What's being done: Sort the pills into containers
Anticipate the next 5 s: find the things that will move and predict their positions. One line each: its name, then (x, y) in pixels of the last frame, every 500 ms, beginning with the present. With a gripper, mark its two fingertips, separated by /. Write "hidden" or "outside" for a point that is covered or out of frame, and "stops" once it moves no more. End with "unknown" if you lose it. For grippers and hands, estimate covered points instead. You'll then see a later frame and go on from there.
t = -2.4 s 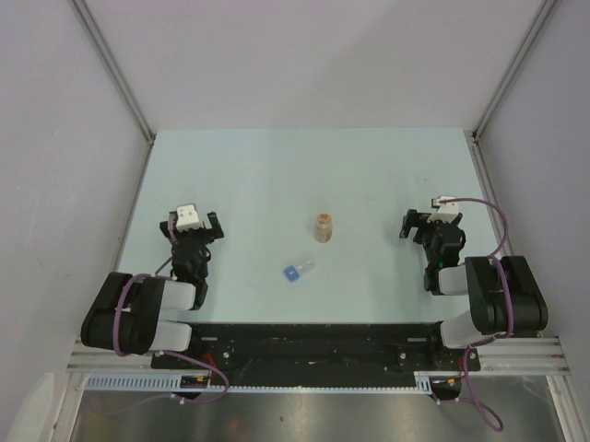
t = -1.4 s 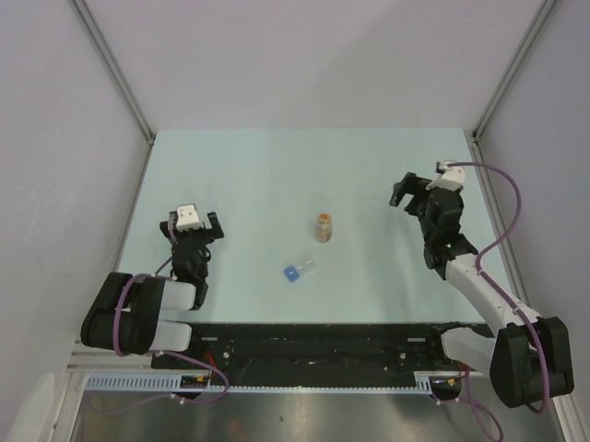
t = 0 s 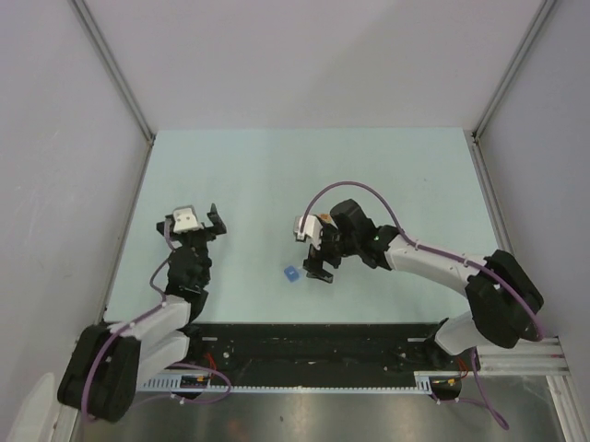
blue and clear pill box: (299, 270) (299, 269) (299, 268) (299, 270) (297, 278) (286, 273) (286, 276) hidden hidden hidden (291, 279)
robot's left gripper: (179, 211)/(212, 204) (188, 219)/(218, 208) (206, 230)/(234, 222) (213, 234)/(240, 227) (227, 237)/(251, 231) (250, 245)/(264, 241) (278, 261)/(286, 259) (283, 257)/(286, 256) (285, 259)/(287, 258) stops
robot's right gripper: (307, 275)/(312, 245) (304, 276)/(305, 252) (303, 276)/(303, 255) (301, 274)/(301, 261) (300, 285)/(302, 272) (286, 281)/(290, 267) (283, 277)/(288, 262) (284, 275)/(290, 261) (282, 280)/(289, 260) (291, 289)/(298, 267) (292, 291)/(299, 269)

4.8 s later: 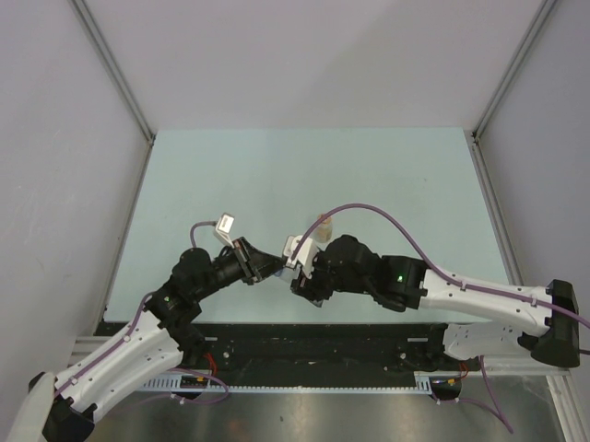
robot's right gripper: (293, 291)/(300, 269) (291, 289)/(298, 269) (293, 289)/(298, 273) (297, 292)/(300, 276) (304, 282)/(311, 258) (310, 273)/(320, 248) (296, 297)/(307, 263) (298, 284)/(314, 252) (319, 254)/(342, 226) (322, 253)/(345, 226) (316, 260)/(337, 233)

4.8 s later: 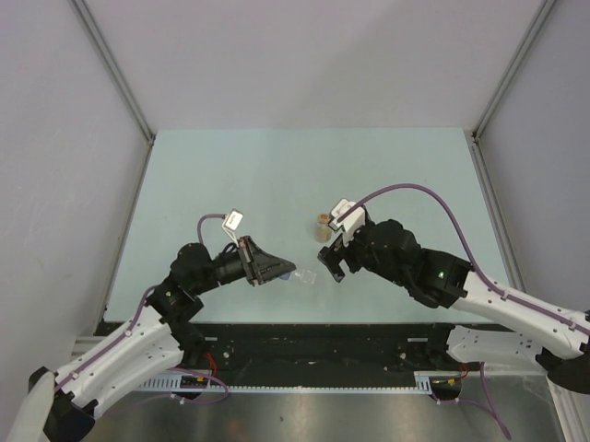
clear pill bottle with orange top: (324, 227) (324, 227) (324, 227) (324, 227) (324, 227) (324, 227) (324, 227) (322, 226) (318, 207) (317, 150) (328, 167)
robot's left gripper: (293, 265)/(295, 265) (293, 266)/(295, 267) (290, 263)/(294, 264) (298, 267)/(301, 267) (290, 255)/(303, 255) (256, 236)/(279, 234) (249, 246)/(269, 243) (250, 246)/(270, 244) stops
robot's right gripper: (319, 256)/(341, 229) (322, 256)/(346, 227) (334, 247)/(364, 224) (336, 244)/(366, 225) (344, 230)/(376, 220) (326, 222)/(357, 213) (310, 219)/(338, 212) (316, 228)/(332, 224) (312, 201)/(324, 202) (324, 138)/(316, 148) (332, 140)/(325, 148)

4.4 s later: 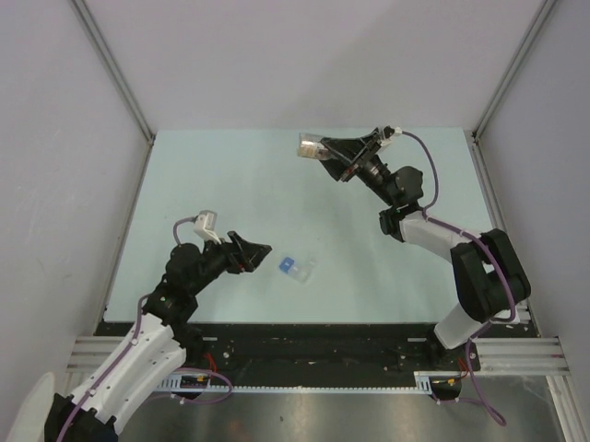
clear pill bottle with orange top: (315, 147) (326, 164) (337, 180) (332, 225) (319, 237) (307, 240) (301, 239) (301, 239) (292, 238) (280, 230) (281, 233)
robot's left gripper: (251, 246)/(269, 246) (252, 246)/(269, 248) (247, 229)/(264, 243) (283, 230)/(297, 256) (296, 223)/(312, 253) (304, 225)/(318, 253) (307, 231)/(317, 251) (308, 233)/(317, 253) (294, 237)/(303, 256) (287, 229)/(296, 245) (289, 230)/(298, 246)
robot's right gripper: (323, 139)/(316, 148) (333, 136)/(323, 146) (343, 159)/(352, 161) (327, 228)/(339, 226) (316, 243)/(325, 239) (303, 239)/(309, 238) (303, 236)/(308, 236) (303, 237)/(308, 237) (308, 216)/(315, 214) (292, 220)/(307, 218) (291, 210)/(304, 209)

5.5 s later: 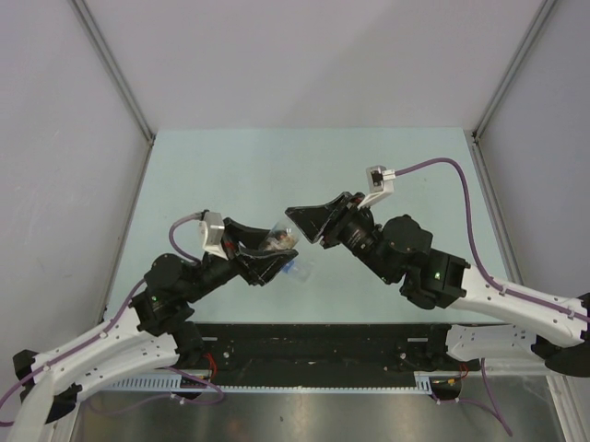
clear pill bottle with orange top: (280, 237) (280, 237) (279, 238) (279, 240) (278, 247) (283, 255) (285, 257) (282, 253) stops
robot's left gripper: (289, 234)/(298, 250) (288, 235)/(296, 250) (288, 235)/(296, 251) (287, 235)/(295, 251) (289, 246)/(292, 265) (294, 255)/(294, 277) (295, 257)/(294, 279) (292, 254)/(291, 275) (293, 248)/(295, 268) stops
robot's right gripper: (290, 208)/(299, 208) (287, 210)/(296, 209) (284, 213)/(294, 211) (283, 215)/(291, 213) (277, 235)/(281, 222) (286, 253)/(282, 235) (297, 264)/(283, 233) (313, 204)/(314, 177) (290, 195)/(307, 193) (276, 217)/(299, 214) (274, 221)/(297, 217)

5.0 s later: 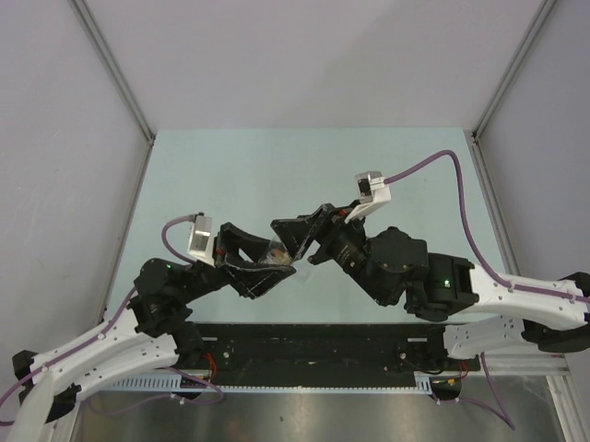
clear pill bottle with orange top: (280, 250) (280, 246) (279, 246) (279, 248) (275, 256) (275, 263) (276, 264) (276, 258) (277, 253) stops
robot's left gripper: (294, 247)/(296, 266) (292, 246)/(295, 265) (292, 246)/(294, 265) (292, 246)/(294, 265) (292, 253)/(292, 275) (291, 261)/(288, 284) (292, 262)/(289, 285) (290, 259)/(288, 282) (289, 252)/(289, 273) stops
robot's right gripper: (274, 221)/(297, 216) (276, 227)/(297, 222) (278, 225)/(294, 221) (278, 226)/(294, 222) (268, 244)/(280, 230) (272, 262)/(271, 241) (281, 265)/(274, 244) (285, 276)/(271, 237) (293, 202)/(301, 180) (270, 211)/(296, 204) (270, 221)/(298, 215)

